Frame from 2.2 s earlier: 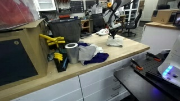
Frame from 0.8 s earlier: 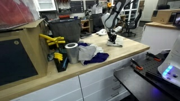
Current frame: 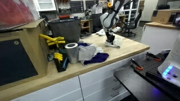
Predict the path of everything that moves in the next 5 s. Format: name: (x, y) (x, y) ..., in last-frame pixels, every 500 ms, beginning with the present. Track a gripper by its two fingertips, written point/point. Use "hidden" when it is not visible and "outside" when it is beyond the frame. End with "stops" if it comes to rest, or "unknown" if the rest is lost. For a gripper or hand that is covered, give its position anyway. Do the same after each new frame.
gripper: (112, 45)/(112, 45) (109, 46)/(108, 47) (110, 39)/(105, 40) (114, 31)/(108, 33) (113, 32)/(109, 34) (112, 34)/(109, 37) (113, 36)/(110, 38) (115, 37)/(113, 39) (114, 37)/(112, 39) (113, 39)/(111, 41) (113, 40)/(111, 41)

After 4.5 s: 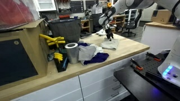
light grey cloth: (110, 44) (110, 44) (110, 43) (110, 39) (109, 37) (108, 36) (108, 38) (108, 39) (107, 39) stops
gripper: (113, 39)/(111, 41) (113, 40)/(111, 41) (112, 40)/(111, 41) (111, 36)/(111, 36) (109, 29)/(109, 30) (108, 32)/(108, 32) (112, 35)/(112, 36) (109, 38)/(108, 38) (107, 37)/(106, 38) (109, 37)/(105, 40) (108, 34)/(102, 36)

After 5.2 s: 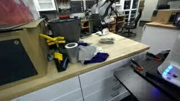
gripper: (109, 32)/(102, 34) (113, 34)/(108, 36) (110, 38)/(108, 38) (108, 38)/(108, 38) (108, 41)/(108, 41) (108, 41)/(108, 41) (110, 39)/(110, 39) (114, 38)/(114, 38) (113, 40)/(113, 40) (111, 40)/(111, 40) (109, 41)/(109, 41)

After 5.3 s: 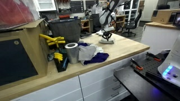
gripper: (108, 41)/(108, 41) (105, 42)/(105, 42) (104, 40)/(104, 40) (108, 35)/(107, 35) (112, 29)/(112, 29) (115, 25)/(115, 25) (120, 22)/(117, 23) (130, 15)/(123, 18) (128, 10)/(121, 13) (124, 9)/(115, 11) (123, 8)/(115, 11)

